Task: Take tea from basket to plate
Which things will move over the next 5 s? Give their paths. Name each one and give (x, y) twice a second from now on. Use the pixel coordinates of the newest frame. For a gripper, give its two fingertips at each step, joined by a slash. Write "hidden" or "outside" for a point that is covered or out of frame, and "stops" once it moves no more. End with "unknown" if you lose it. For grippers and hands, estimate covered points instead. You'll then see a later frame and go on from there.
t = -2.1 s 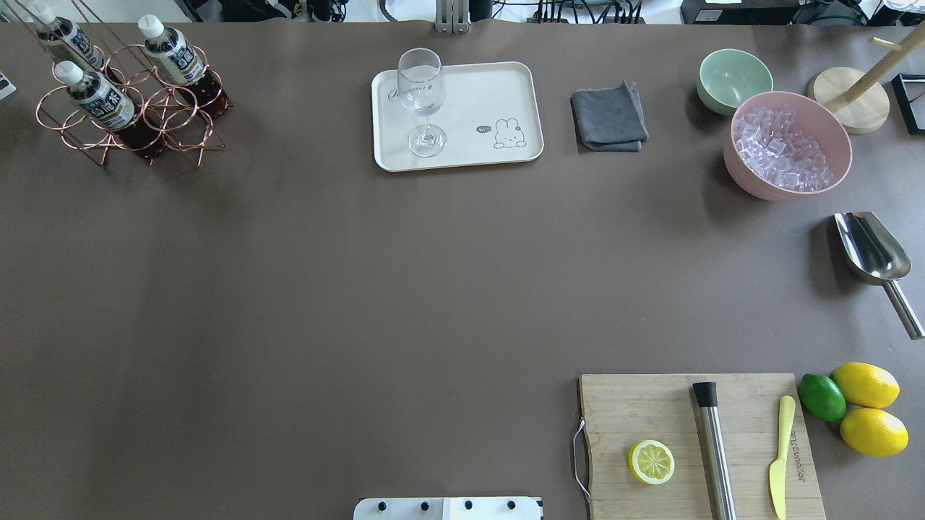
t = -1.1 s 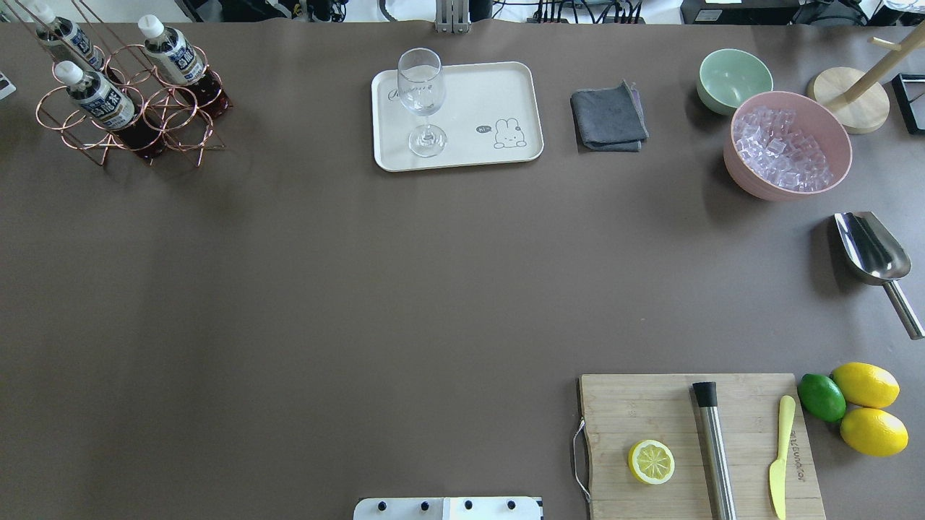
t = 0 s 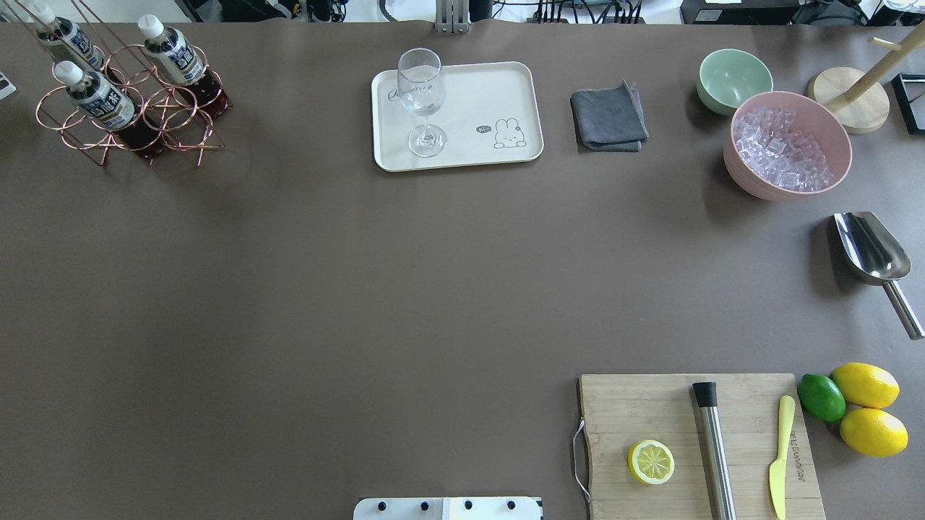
robot's left gripper: outside outside outside outside outside outside outside/(40, 12) outside/(35, 21) outside/(27, 14) outside outside

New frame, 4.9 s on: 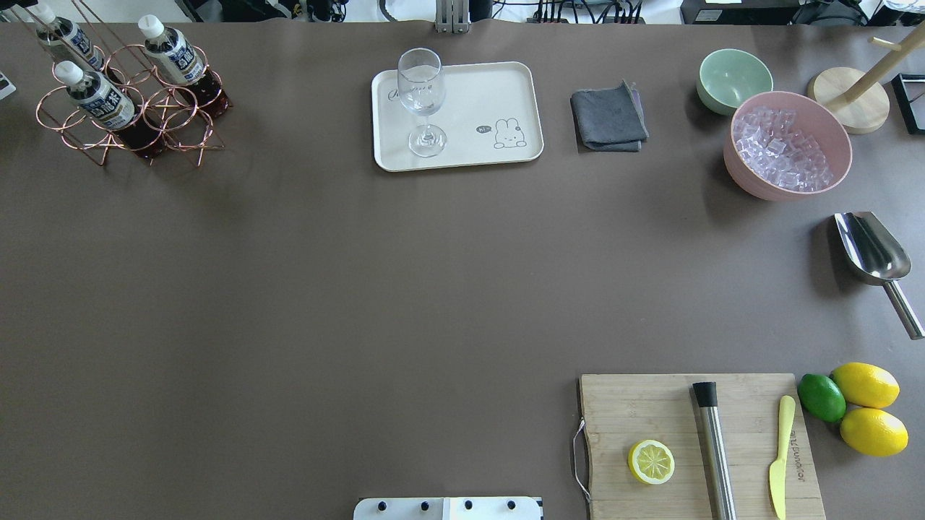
copper wire basket: (124, 98) (124, 98) (118, 90) (118, 90) (118, 90) (118, 90) (216, 132) (254, 160) (308, 212) (336, 230) (364, 248)
white-capped tea bottle: (186, 68) (186, 68) (179, 51) (180, 46) (181, 43) (183, 41) (271, 81) (315, 114) (370, 161) (394, 173) (417, 184)
white-capped tea bottle: (113, 111) (113, 111) (110, 98) (111, 97) (112, 97) (113, 97) (210, 148) (250, 178) (306, 228) (336, 247) (367, 266)
white-capped tea bottle: (75, 55) (75, 55) (64, 59) (59, 59) (56, 59) (52, 59) (143, 115) (182, 133) (240, 186) (264, 206) (288, 227)
robot's left gripper: outside outside outside outside outside outside outside/(117, 13) (183, 35)/(187, 52) (233, 81)/(236, 97) (275, 119)/(279, 134) (308, 142)/(314, 157)

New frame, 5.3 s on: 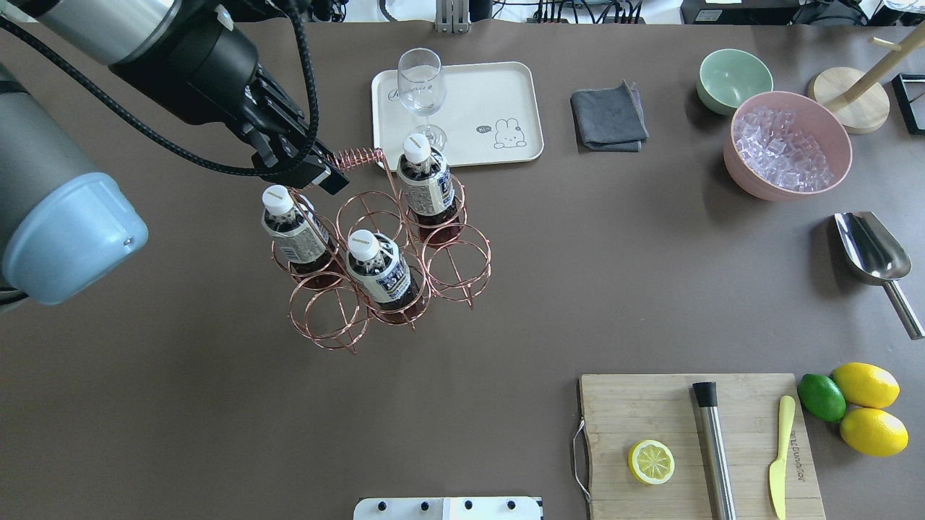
copper wire basket: (380, 259) (402, 282) (424, 305) (426, 312) (415, 310) (405, 308) (425, 313) stops
white-capped tea bottle: (431, 191) (456, 221) (481, 251) (485, 263) (476, 264) (467, 264) (486, 271) stops
white-capped tea bottle: (384, 277) (404, 304) (423, 331) (424, 339) (412, 335) (401, 331) (421, 339) stops
white-capped tea bottle: (302, 238) (328, 261) (353, 284) (357, 289) (348, 283) (338, 276) (361, 286) (369, 287) stops
robot's left gripper: (332, 166)/(337, 181) (357, 195)/(361, 211) (387, 235)/(390, 251) (391, 236)/(392, 253) (391, 237)/(391, 253) (393, 241)/(394, 258) (406, 255)/(406, 271) (407, 247)/(408, 263) stops
robot's right gripper: outside outside outside outside outside outside outside outside outside outside (830, 165)/(892, 174)

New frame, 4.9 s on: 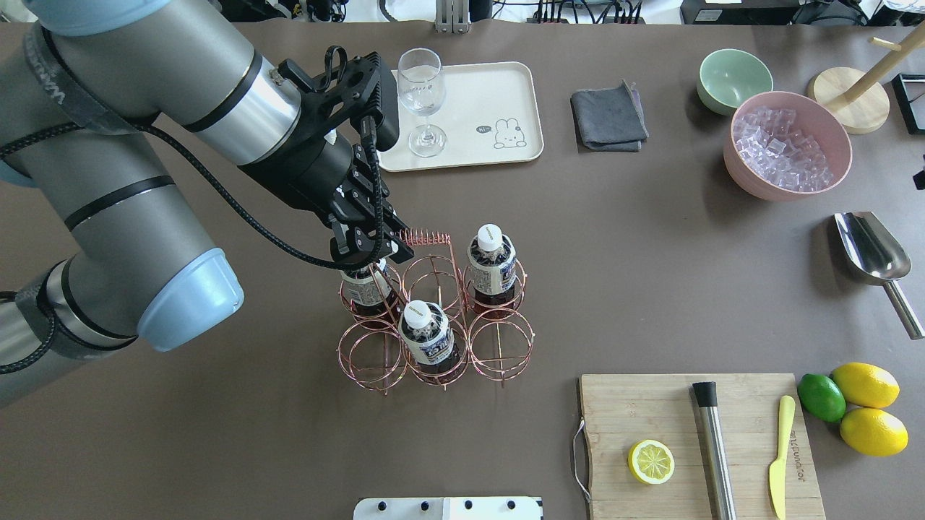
white-capped tea bottle: (493, 272) (491, 269) (490, 272) (488, 271) (486, 271) (483, 270) (488, 261) (491, 256) (508, 200) (524, 154) (532, 104)
robot's right gripper: (858, 172)/(919, 178) (764, 154)/(828, 167) (660, 187)/(720, 191) (558, 184)/(619, 207) (467, 194)/(530, 217) (458, 244)/(501, 256) (468, 232)/(508, 245) (477, 209)/(517, 224) (496, 157)/(538, 174) (518, 93)/(561, 112) (529, 28)/(569, 44)

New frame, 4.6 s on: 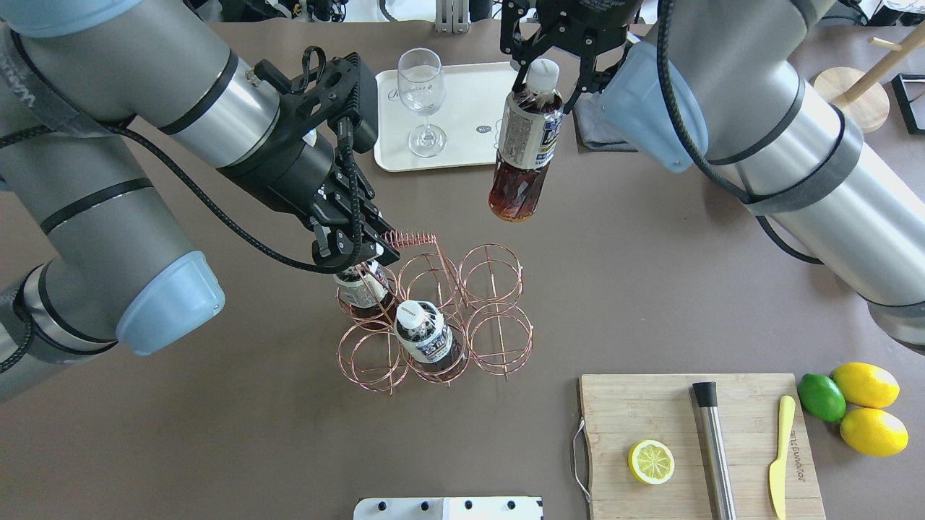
copper wire basket: (432, 312) (432, 309) (427, 285) (351, 210) (250, 152) (192, 141) (158, 126) (121, 95) (109, 59) (103, 74) (113, 70)
white-capped tea bottle: (528, 143) (533, 91) (542, 74) (532, 71) (513, 72) (502, 77) stops
white-capped tea bottle: (428, 338) (428, 335) (421, 311) (345, 235) (243, 178) (182, 165) (147, 146) (109, 109) (100, 78) (88, 88) (96, 83)
white-capped tea bottle: (364, 289) (364, 286) (361, 260) (280, 190) (172, 139) (112, 130) (82, 116) (48, 85) (47, 36) (48, 40) (63, 34)
robot's left gripper: (395, 248)/(395, 264) (395, 245)/(395, 262) (367, 193)/(368, 210) (287, 96)/(289, 112) (159, 49)/(162, 65) (73, 28)/(76, 44) (19, 2)/(22, 17) outside outside outside outside
robot's right gripper: (530, 78)/(572, 96) (530, 22)/(568, 37) (540, 24)/(574, 35) (524, 25)/(556, 34) (507, 32)/(538, 40) (489, 37)/(521, 47) (483, 18)/(536, 35) (554, 3)/(611, 21) (721, 103)/(784, 113) (886, 159)/outside outside

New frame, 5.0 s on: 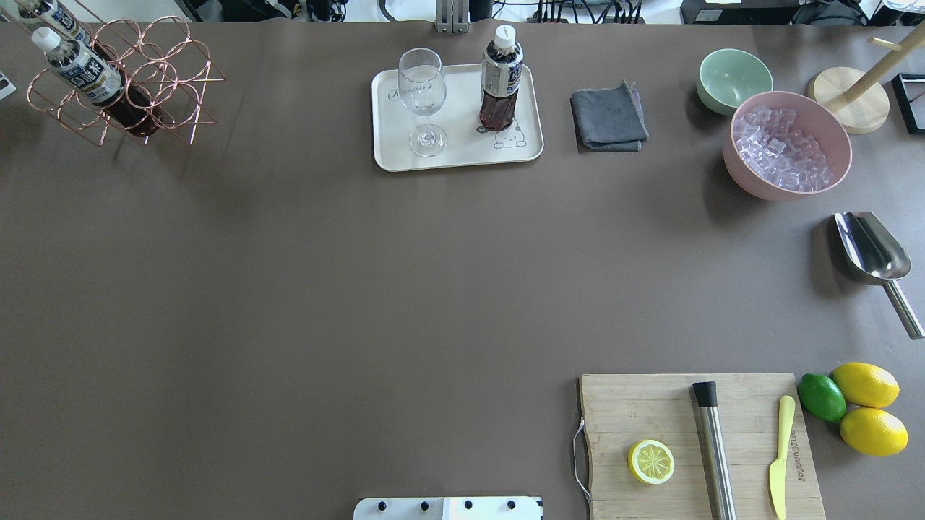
copper wire basket: (114, 69) (102, 80) (114, 80) (111, 94) stops
white-capped tea bottle: (97, 82) (85, 92) (97, 94) (93, 105) stops
white-capped tea bottle: (64, 33) (51, 44) (62, 42) (60, 53) (59, 56) (56, 59) stops

